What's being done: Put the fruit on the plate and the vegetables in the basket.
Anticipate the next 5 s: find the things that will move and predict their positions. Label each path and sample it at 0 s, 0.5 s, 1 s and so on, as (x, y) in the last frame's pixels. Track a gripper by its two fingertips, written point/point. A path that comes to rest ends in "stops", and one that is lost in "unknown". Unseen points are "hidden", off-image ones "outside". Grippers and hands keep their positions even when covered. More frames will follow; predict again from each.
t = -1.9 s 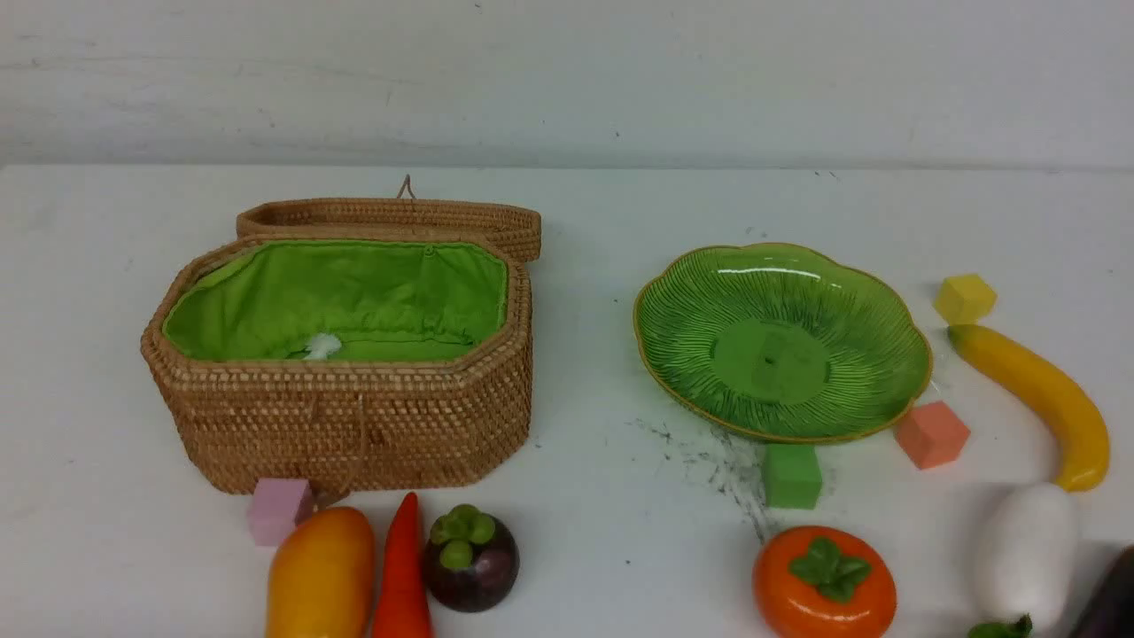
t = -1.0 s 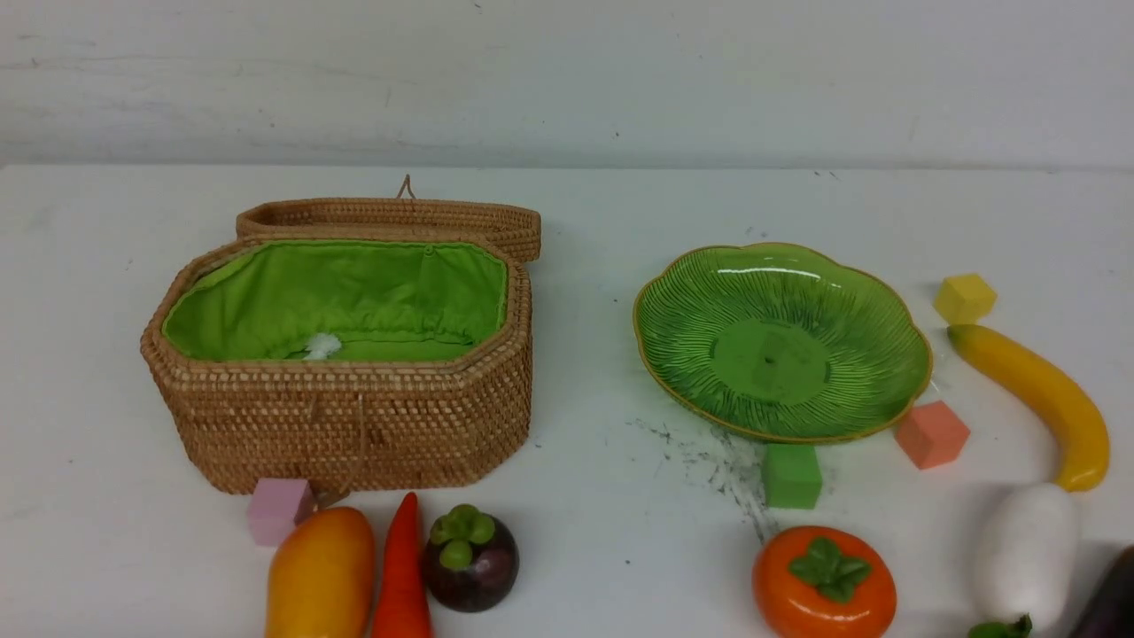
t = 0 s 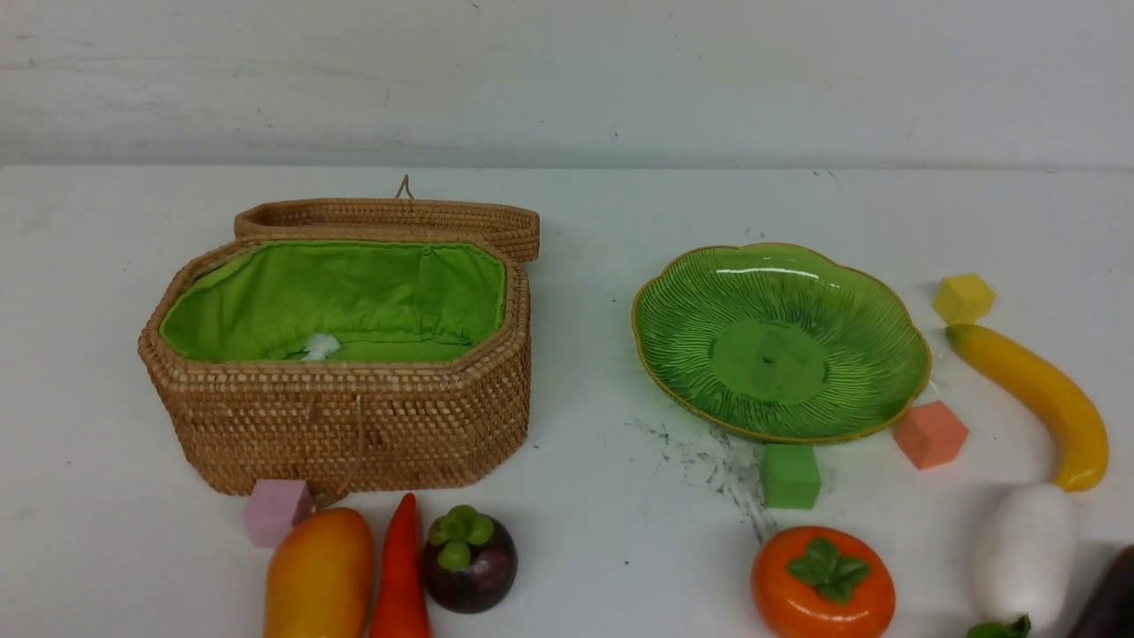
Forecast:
orange-yellow mango: (321, 587) (321, 587) (321, 587) (321, 587) (321, 587) (321, 587) (316, 589) (274, 583) (274, 544) (308, 485) (342, 425)
robot's left gripper: outside outside (37, 583)/(87, 562) (184, 609)/(286, 596) (218, 564)/(334, 572) (265, 572)/(373, 577) (280, 581)/(370, 585) (246, 565)/(342, 569) (193, 556)/(300, 564) (298, 574)/(394, 585) (289, 406)/(392, 407)

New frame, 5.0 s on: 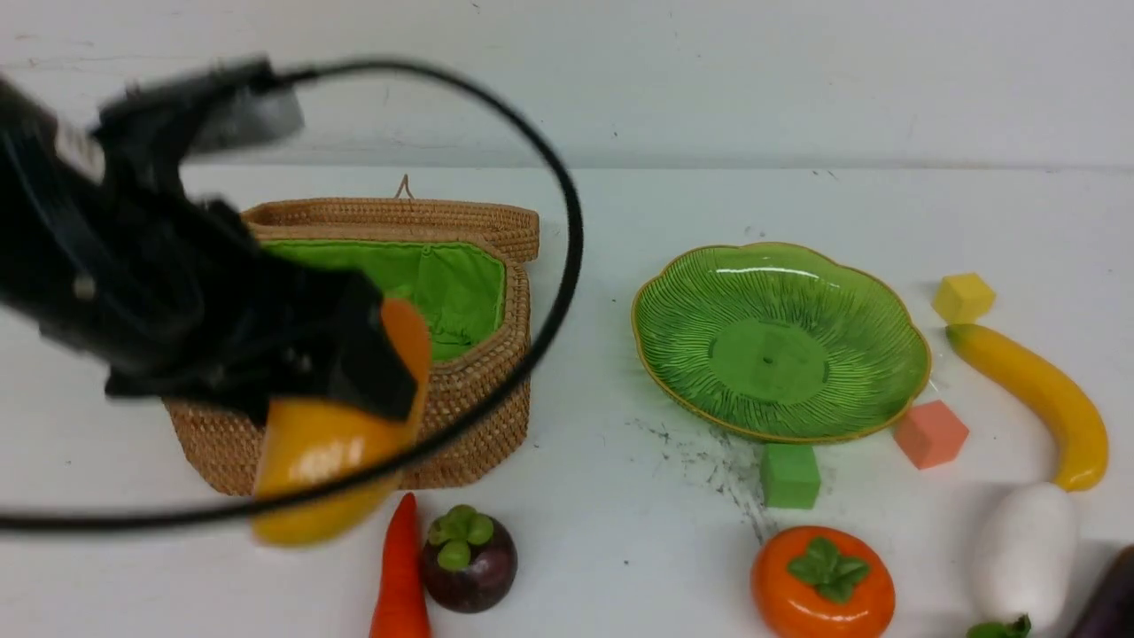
orange-yellow mango: (342, 425) (541, 256) (716, 253) (717, 327) (732, 308) (805, 305) (822, 325) (809, 331) (778, 311) (770, 305) (766, 303)
carrot with green leaves: (402, 592) (402, 592) (402, 592) (402, 592) (402, 592) (402, 592) (402, 592) hidden hidden (365, 588) (277, 452)
robot's left gripper: (289, 406)/(392, 407) (472, 149)/(564, 153) (688, 215)/(769, 234) (693, 319)/(765, 330) (671, 328)/(751, 342) (596, 191)/(686, 213) (267, 414)/(383, 433) outside outside outside (226, 614)/(301, 624)

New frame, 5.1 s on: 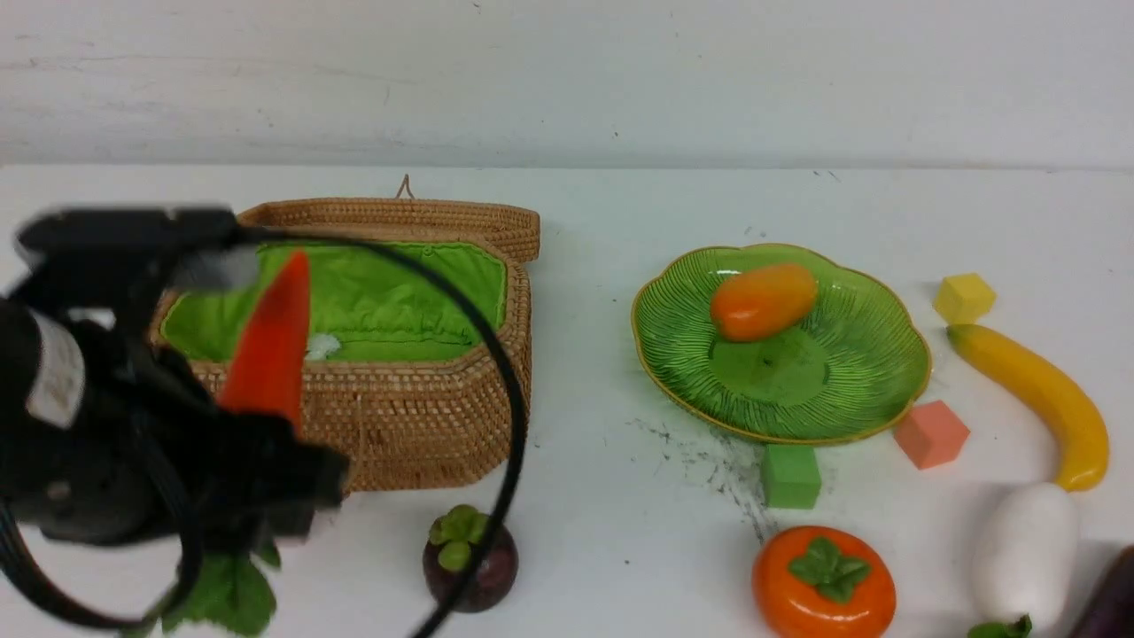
carrot with green leaves: (255, 418) (283, 239) (358, 266) (423, 335) (422, 339) (422, 339) (422, 339) (422, 339) (422, 339) (422, 339) hidden
dark purple mangosteen: (470, 560) (470, 560) (470, 560) (470, 560) (470, 560) (470, 560) (470, 560) (462, 556) (470, 531) (471, 530) hidden
robot's left gripper: (217, 509)/(295, 516) (298, 271)/(345, 226) (387, 296)/(413, 247) (384, 298)/(419, 229) (382, 296)/(422, 231) (332, 363)/(394, 348) (356, 524)/(411, 539) (399, 539)/(493, 583) (458, 529)/(531, 560) (451, 545)/(524, 579) (626, 463)/(701, 506)

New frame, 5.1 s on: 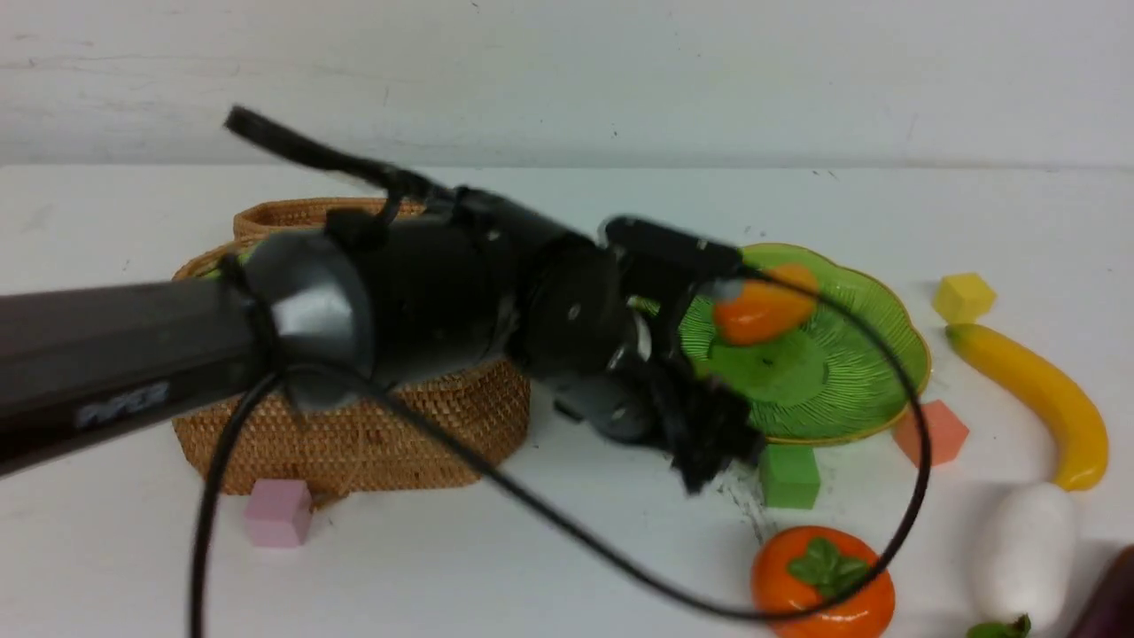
robot's left gripper: (652, 422)/(729, 460) (721, 355)/(793, 377) (689, 362)/(765, 378) (682, 368)/(762, 386) (677, 351)/(752, 371) (542, 70)/(542, 70) (153, 478)/(153, 478) outside (106, 442)/(106, 442) outside outside

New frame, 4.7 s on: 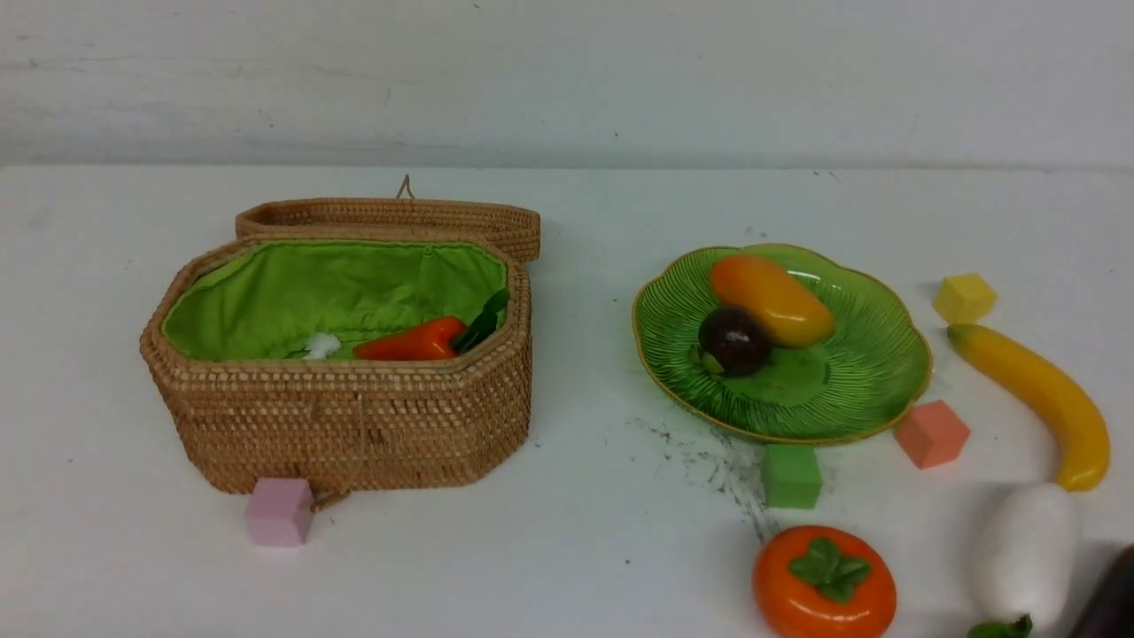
robot's right gripper: outside outside outside outside outside outside outside outside outside outside (1102, 585)/outside

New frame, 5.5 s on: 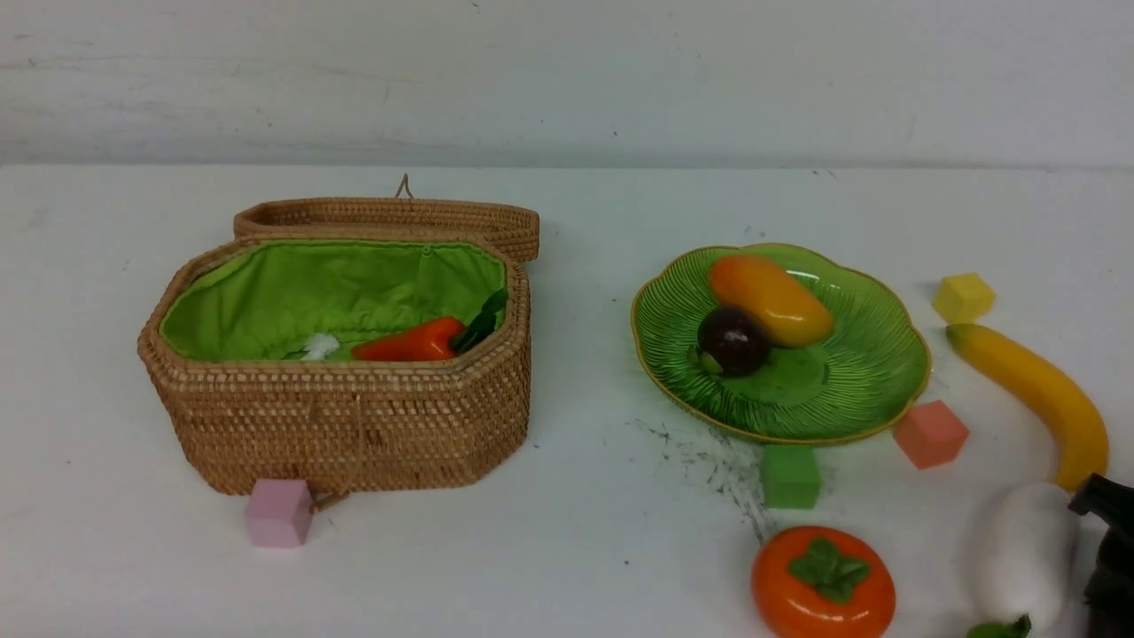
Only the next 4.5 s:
long purple eggplant: (1118, 618) (1130, 627) hidden hidden (539, 217) (308, 212) (294, 298) (323, 362) hidden hidden
robot's right gripper: (1092, 587)/outside (1120, 602)/outside outside (940, 244)/(1000, 255) (494, 193)/(537, 167) (270, 266)/(303, 221) (255, 294)/(302, 235) (247, 265)/(300, 195) (621, 230)/(669, 164) (850, 552)/(929, 529)

